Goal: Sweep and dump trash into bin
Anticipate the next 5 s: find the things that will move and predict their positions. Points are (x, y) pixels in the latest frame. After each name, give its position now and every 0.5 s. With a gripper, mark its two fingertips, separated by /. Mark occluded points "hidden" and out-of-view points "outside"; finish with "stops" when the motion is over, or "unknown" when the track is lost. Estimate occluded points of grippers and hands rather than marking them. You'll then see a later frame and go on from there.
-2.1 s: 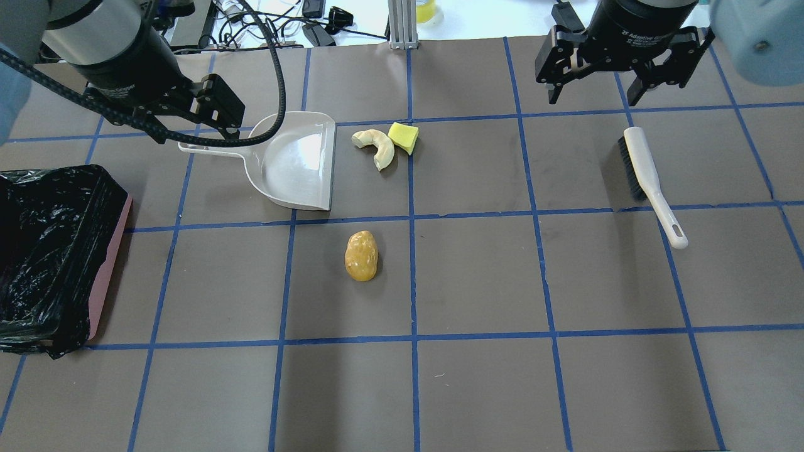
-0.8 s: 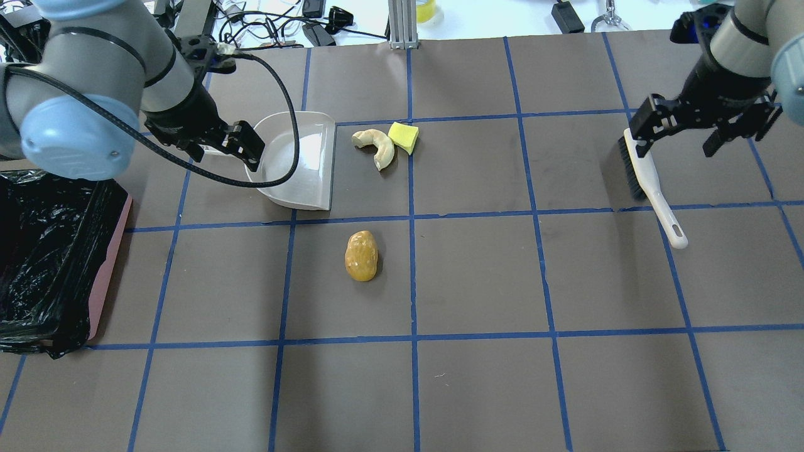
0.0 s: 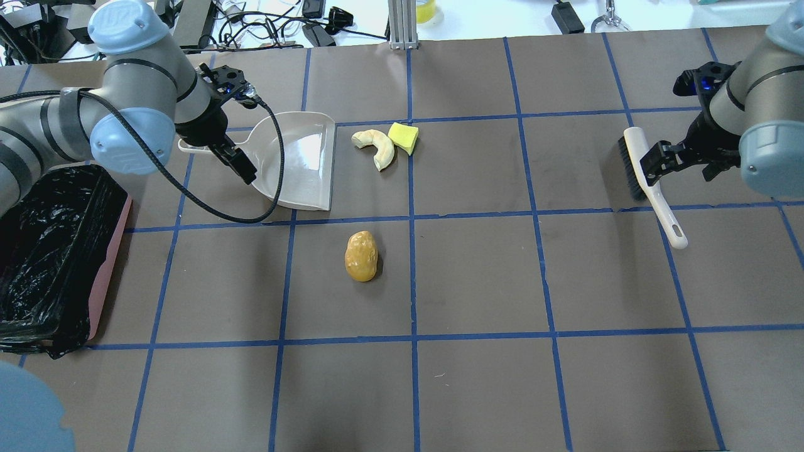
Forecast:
white hand brush with black bristles: (648, 180) (648, 180) (648, 179) (648, 178) (647, 177) (650, 158) (603, 109) (529, 109) (477, 120) (440, 136) (413, 149)
robot's left gripper: (217, 140)/(233, 174) (224, 126)/(221, 165) (228, 137)/(223, 174) (221, 138)/(217, 174) (221, 143)/(218, 171) (222, 152)/(221, 165) stops
robot's right gripper: (656, 188)/(707, 184) (646, 220)/(695, 216) (651, 224)/(685, 219) (655, 222)/(679, 219) (658, 220)/(673, 218) (660, 196)/(674, 195) (609, 147)/(624, 145) (525, 149)/(540, 149) (472, 157)/(486, 158) (432, 176)/(445, 175) (412, 186)/(425, 186)

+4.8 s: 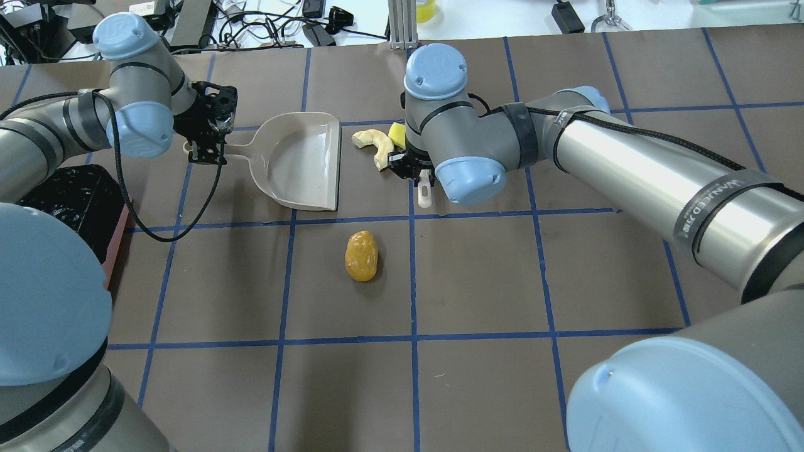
white hand brush with black bristles: (421, 146) (399, 154) (374, 163) (349, 174) (331, 182) (319, 192) (310, 192) (311, 187) (302, 189) (290, 193) (295, 183)
pale curved croissant: (376, 147) (364, 150) (350, 154) (337, 157) hidden hidden hidden hidden hidden hidden hidden
yellow sponge piece: (402, 137) (385, 140) (373, 142) hidden hidden hidden hidden hidden hidden hidden hidden
robot's right gripper: (417, 183)/(430, 183) (395, 190)/(408, 191) (368, 200)/(381, 202) (339, 210)/(352, 213) (312, 212)/(325, 217) (295, 222)/(308, 227) (286, 222)/(299, 228) (290, 220)/(304, 226) (278, 223)/(292, 228) (257, 226)/(271, 233) (275, 219)/(290, 223)

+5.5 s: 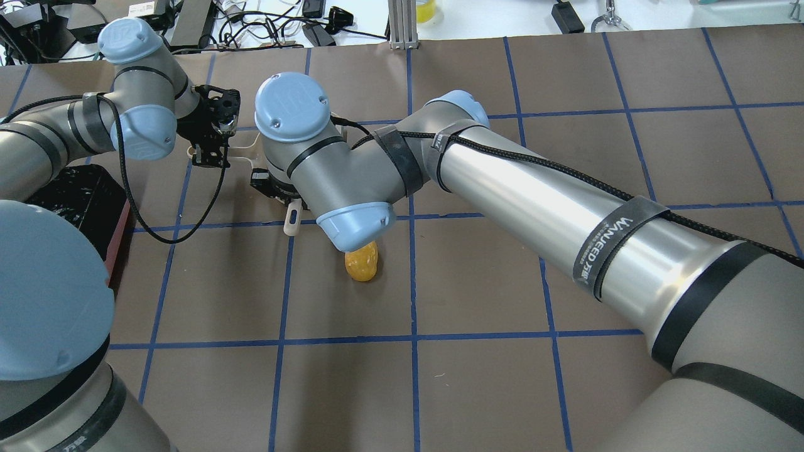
white dustpan: (290, 159) (284, 164) (260, 184) (263, 223) (266, 262) (269, 263) (272, 259) (275, 254) stops
white hand brush with black bristles: (301, 171) (331, 174) (383, 196) (384, 226) (386, 257) (373, 262) (359, 264) (345, 265) (331, 267) (319, 259) (320, 240)
pale curved croissant: hidden hidden (255, 205) (257, 243) (260, 281) (264, 283) (268, 279) (270, 274) (263, 269) hidden (266, 262)
yellow sponge piece: hidden hidden (277, 195) (280, 234) (283, 273) (286, 273) (289, 269) (290, 264) (280, 260) hidden hidden
robot's left gripper: (230, 155)/(229, 168) (227, 154)/(225, 167) (195, 170)/(190, 184) (190, 238)/(184, 252) (197, 251)/(192, 266) (206, 241)/(201, 256) (209, 241)/(205, 257) stops
robot's right gripper: (289, 203)/(304, 205) (321, 210)/(336, 213) (380, 246)/(396, 248) (397, 298)/(413, 300) (376, 305)/(391, 307) (362, 306)/(377, 308) (347, 305)/(361, 308) (326, 306)/(340, 309) (305, 306)/(319, 310) (281, 304)/(296, 308) (299, 282)/(314, 285)

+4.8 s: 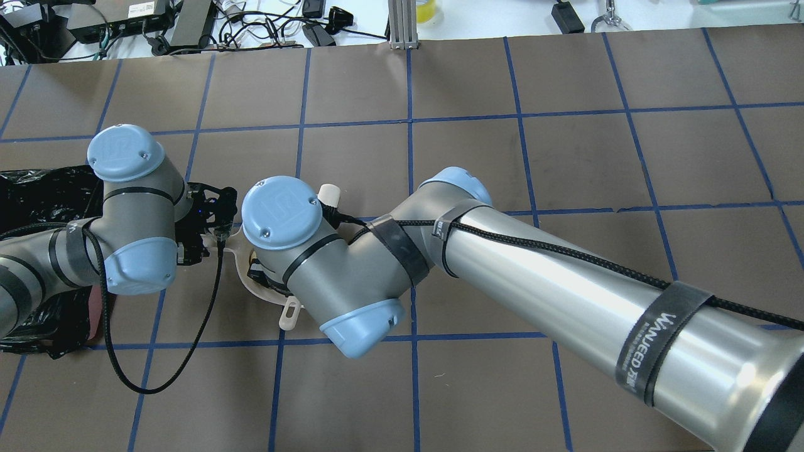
white dustpan: (275, 251) (267, 227) (226, 186) (147, 175) (50, 187) (2, 209) (2, 218) (2, 217) (2, 199) (5, 152) (65, 96)
white hand brush with black bristles: (312, 254) (362, 208) (483, 156) (590, 131) (652, 128) (649, 137) (648, 147) (644, 154) stops
pale curved croissant: hidden (257, 245) (217, 210) (139, 202) (46, 218) (1, 242) hidden hidden (38, 299) hidden hidden
yellow sponge piece: hidden (264, 213) (232, 191) (155, 179) (61, 190) (8, 211) hidden (12, 234) (56, 237) stops
orange-brown potato: hidden (278, 180) (244, 155) (164, 142) (67, 153) (12, 174) (11, 199) (55, 224) (79, 217) stops
robot's left gripper: (210, 240)/(208, 256) (203, 224)/(201, 239) (153, 186)/(152, 202) (73, 181)/(73, 197) outside outside outside outside outside outside outside
robot's right gripper: (291, 293)/(306, 297) (336, 255)/(351, 257) (482, 191)/(498, 191) (614, 160)/(630, 160) (659, 167)/(673, 166) (657, 179)/(671, 178) (655, 187)/(669, 186) (649, 191)/(663, 190) (647, 195)/(662, 194) (644, 197)/(671, 196) (647, 175)/(696, 172)

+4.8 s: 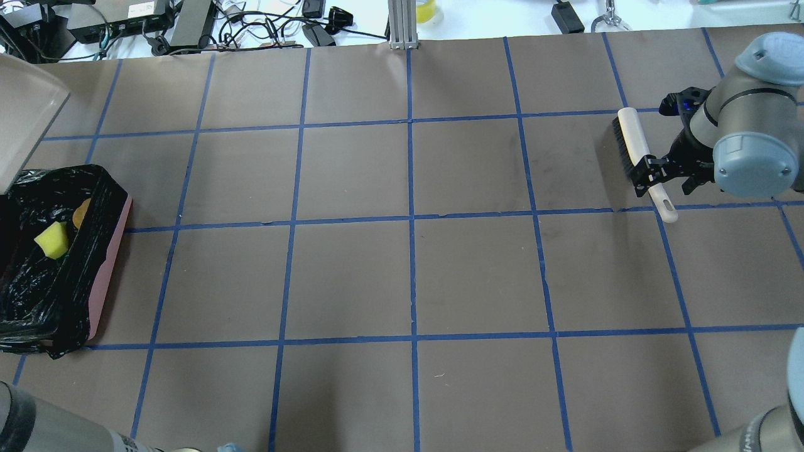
white dustpan: (8, 116) (164, 63) (242, 94) (281, 133) (290, 151) stops
robot's left gripper: outside (87, 40)/(87, 58) (201, 94)/(201, 108) (224, 133)/(222, 145) (231, 144)/(228, 156) (234, 125)/(230, 153) (225, 97)/(228, 140) (189, 129)/(209, 174) (147, 124)/(206, 138) (127, 125)/(192, 117) (127, 127)/(193, 118)
robot's right gripper: (641, 188)/(686, 186) (654, 135)/(708, 132) (605, 114)/(662, 105) (568, 125)/(629, 115) (562, 120)/(629, 112) (565, 101)/(633, 100) (570, 96)/(639, 97) (568, 98)/(636, 99) (567, 103)/(633, 103) stops

